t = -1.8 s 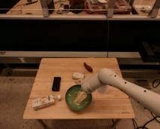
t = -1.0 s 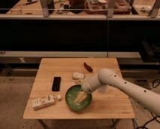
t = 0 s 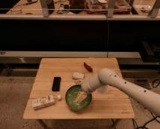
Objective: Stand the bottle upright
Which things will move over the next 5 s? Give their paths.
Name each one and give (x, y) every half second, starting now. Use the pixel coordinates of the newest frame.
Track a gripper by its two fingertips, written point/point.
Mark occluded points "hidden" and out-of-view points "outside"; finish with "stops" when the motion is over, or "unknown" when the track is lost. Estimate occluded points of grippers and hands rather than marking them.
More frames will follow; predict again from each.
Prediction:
green bowl: (78, 98) (78, 98) (78, 98) (78, 98) (79, 98) (79, 98) (78, 100) (78, 101) (78, 102) stops
robot's right gripper: (75, 84)/(75, 102) (74, 83)/(74, 101) (65, 80)/(66, 96) (59, 82)/(63, 97) (57, 86)/(61, 101) (57, 89)/(61, 104) (57, 93)/(60, 102) (58, 93)/(60, 102) (57, 93)/(59, 101) (55, 93)/(58, 101) (55, 93)/(58, 101)

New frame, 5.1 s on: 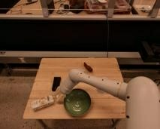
clear plastic bottle with white label: (45, 102) (44, 103) (44, 102) (44, 102) (44, 102) (44, 102) (45, 99) (47, 95) (48, 93) (50, 91) (52, 89)
robot's right gripper: (55, 93)/(58, 102) (55, 94)/(57, 102) (55, 93)/(57, 101) (55, 93)/(58, 101) (56, 94)/(58, 101) (57, 96)/(57, 97) (57, 93)/(57, 94) (57, 88)/(58, 90) (58, 86)/(59, 87) (61, 83)/(61, 85) (61, 80)/(62, 81)

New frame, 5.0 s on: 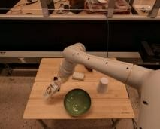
clear plastic bottle with white label: (52, 89) (52, 90) (53, 92) (56, 90) (60, 85) (65, 79) (69, 78) (72, 78) (72, 79) (71, 79) (70, 79)
robot's right gripper: (61, 80)/(62, 81) (60, 79)/(61, 81) (60, 80)/(61, 82) (63, 79)/(64, 80) (66, 75)/(67, 76) (71, 69)/(72, 70) (74, 67)/(75, 69) (76, 68)/(77, 69) (76, 68)/(77, 69) (75, 69)/(76, 70) (73, 68)/(75, 70)

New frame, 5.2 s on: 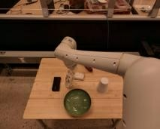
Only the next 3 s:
robot's right gripper: (72, 67)/(76, 72) (68, 66)/(76, 75) (66, 67)/(74, 76) (64, 68)/(73, 77) (68, 66)/(74, 76) stops

